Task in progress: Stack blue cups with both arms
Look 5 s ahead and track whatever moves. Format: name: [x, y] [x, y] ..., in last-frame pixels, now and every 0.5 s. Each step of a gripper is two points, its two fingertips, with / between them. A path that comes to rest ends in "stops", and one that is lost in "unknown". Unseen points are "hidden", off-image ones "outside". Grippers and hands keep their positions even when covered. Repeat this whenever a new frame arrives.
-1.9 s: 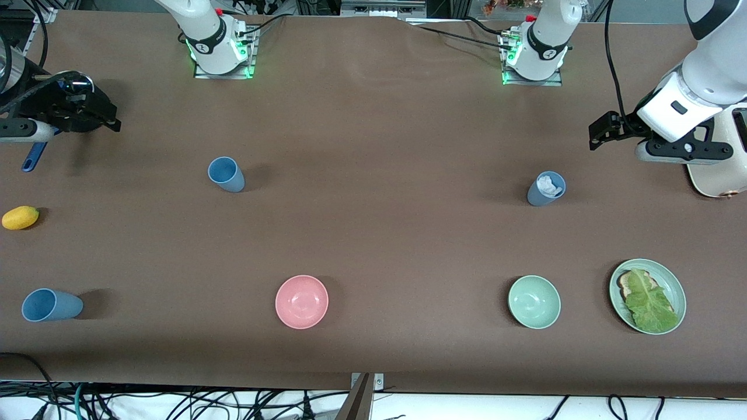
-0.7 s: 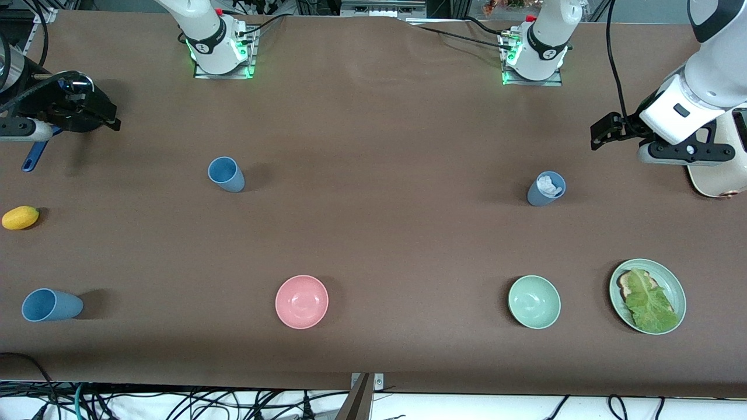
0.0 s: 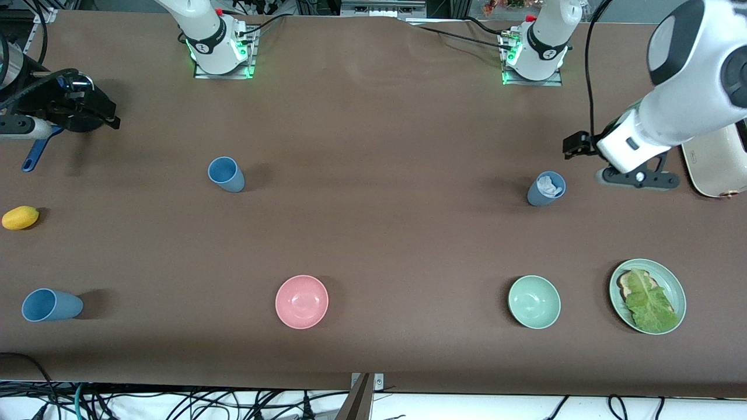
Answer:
robot's left gripper: [569, 154]/[610, 158] [539, 177]/[575, 182] [525, 180]/[558, 185] [520, 182]/[548, 186] [528, 184]/[532, 184] [532, 184]/[532, 184] [503, 175]/[503, 175] [428, 161]/[428, 161] [391, 160]/[391, 160] [384, 169]/[384, 169] [380, 169]/[387, 169]
robot's right gripper: [71, 124]/[116, 125] [71, 124]/[117, 124] [71, 124]/[117, 124] [71, 124]/[117, 124] [71, 124]/[117, 124] [71, 124]/[117, 124] [72, 124]/[117, 124] [72, 124]/[118, 124] [81, 130]/[125, 130] [123, 151]/[164, 149] [154, 166]/[191, 164]

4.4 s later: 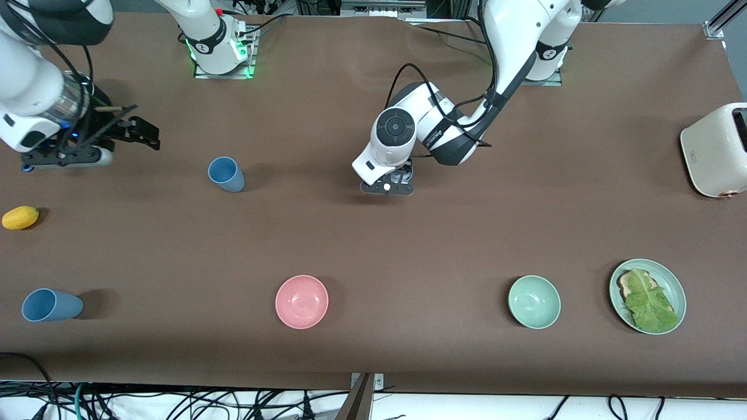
empty blue cup: [226, 174] [226, 174] [226, 174] [226, 174] [226, 174] [226, 174] [230, 176] [262, 175] [327, 166] [382, 156] [391, 160]
robot's left gripper: [384, 169]/[384, 169] [382, 169]/[385, 169] [371, 165]/[396, 166] [407, 157]/[444, 160] [484, 162]/[526, 169] [552, 151]/[599, 160] [609, 158]/[656, 164] [608, 155]/[653, 160] stops
robot's right gripper: [115, 148]/[156, 146] [149, 164]/[187, 161] [169, 176]/[203, 174] [182, 178]/[215, 176] [190, 176]/[221, 173] [200, 177]/[221, 176] [212, 177]/[214, 177] [233, 179]/[234, 179] [311, 167]/[313, 167] [364, 154]/[366, 154] [378, 157]/[379, 158]

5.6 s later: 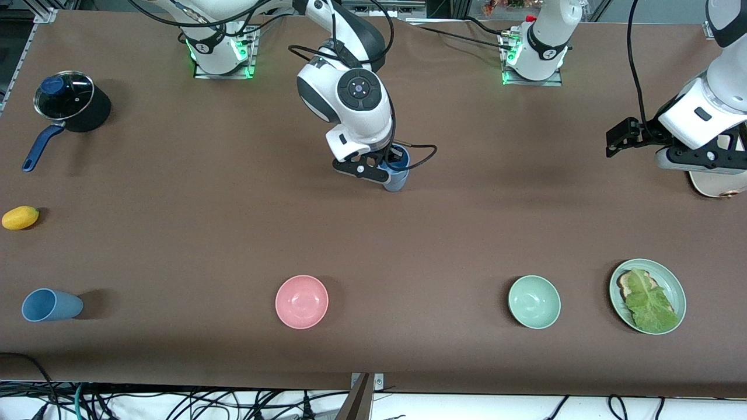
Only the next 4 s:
robot's right gripper: [378, 160]/[380, 161] [382, 157]/[383, 158] [381, 158]/[382, 158] [373, 155]/[389, 160] [355, 162]/[388, 173] [290, 190]/[327, 200] [200, 176]/[242, 181] [94, 137]/[138, 138] [78, 127]/[123, 129]

